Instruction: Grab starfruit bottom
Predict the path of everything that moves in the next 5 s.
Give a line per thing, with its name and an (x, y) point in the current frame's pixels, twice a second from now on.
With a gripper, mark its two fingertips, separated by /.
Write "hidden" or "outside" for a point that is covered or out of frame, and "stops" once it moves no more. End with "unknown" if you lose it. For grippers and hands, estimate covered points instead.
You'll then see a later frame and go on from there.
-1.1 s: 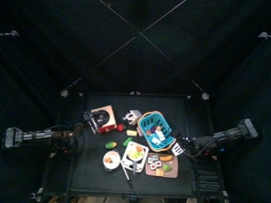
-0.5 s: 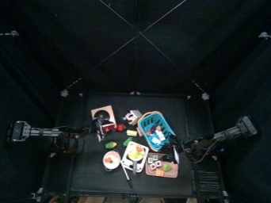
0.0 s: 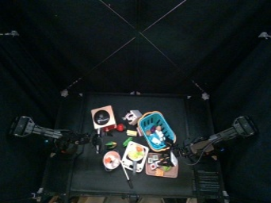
left gripper: (116, 138)/(114, 148) (127, 153)/(121, 162) (138, 157)/(132, 166) (138, 158)/(132, 167) (138, 158)/(132, 167) (138, 158)/(132, 167) (138, 158)/(133, 166) (138, 158)/(133, 166) (138, 156)/(133, 164) (138, 152)/(135, 161) (138, 152)/(135, 160)
right gripper: (158, 157)/(156, 164) (157, 154)/(158, 162) (157, 152)/(158, 159) (157, 152)/(158, 159) (157, 152)/(158, 159) stops

